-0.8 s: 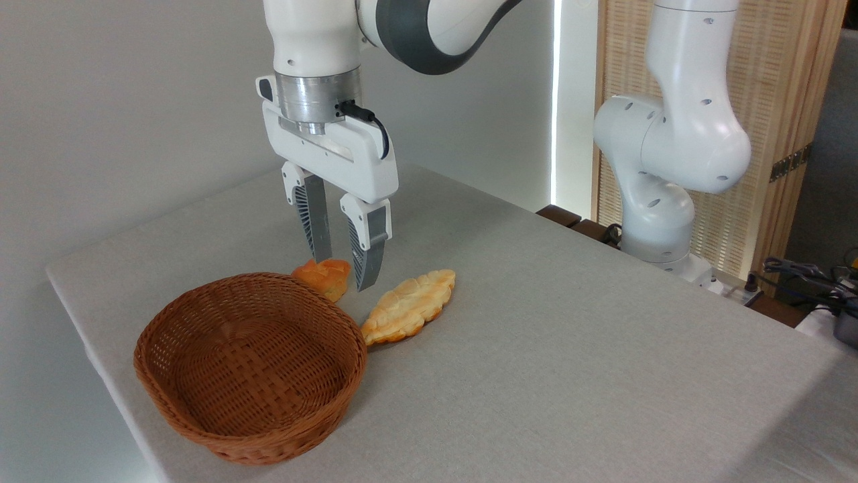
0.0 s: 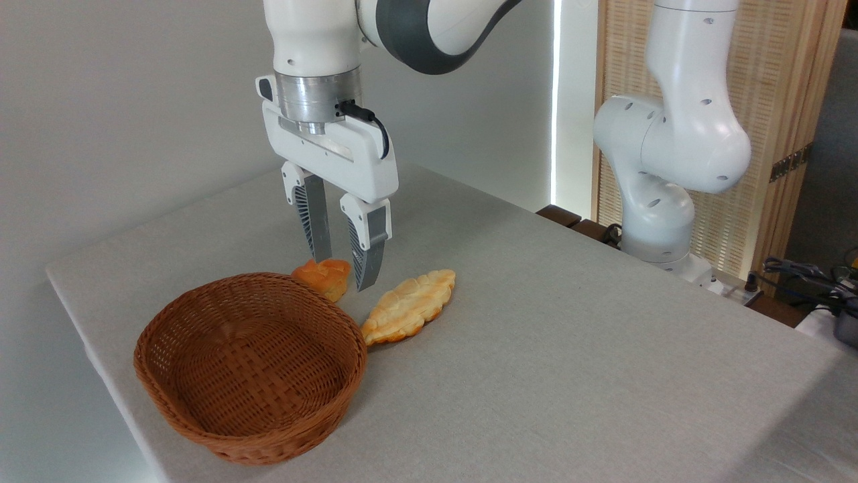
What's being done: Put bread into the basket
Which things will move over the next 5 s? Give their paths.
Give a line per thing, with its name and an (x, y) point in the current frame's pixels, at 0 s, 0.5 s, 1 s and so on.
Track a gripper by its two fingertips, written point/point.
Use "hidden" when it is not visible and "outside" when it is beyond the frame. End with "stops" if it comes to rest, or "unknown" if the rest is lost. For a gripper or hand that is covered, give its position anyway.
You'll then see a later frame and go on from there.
small golden-orange bread roll: (320, 280) (320, 280) (320, 280) (320, 280) (320, 280) (320, 280) (323, 283) (334, 272) (337, 259) (319, 250) (278, 262)
robot gripper: (322, 260)/(363, 290) (320, 259)/(359, 287) (315, 236)/(349, 266) (315, 248)/(343, 279) (313, 258)/(338, 289) (310, 267)/(334, 298) (314, 272)/(331, 293) (325, 260)/(340, 277) (328, 245)/(341, 261) (311, 234)/(325, 250) (272, 245)/(288, 261)

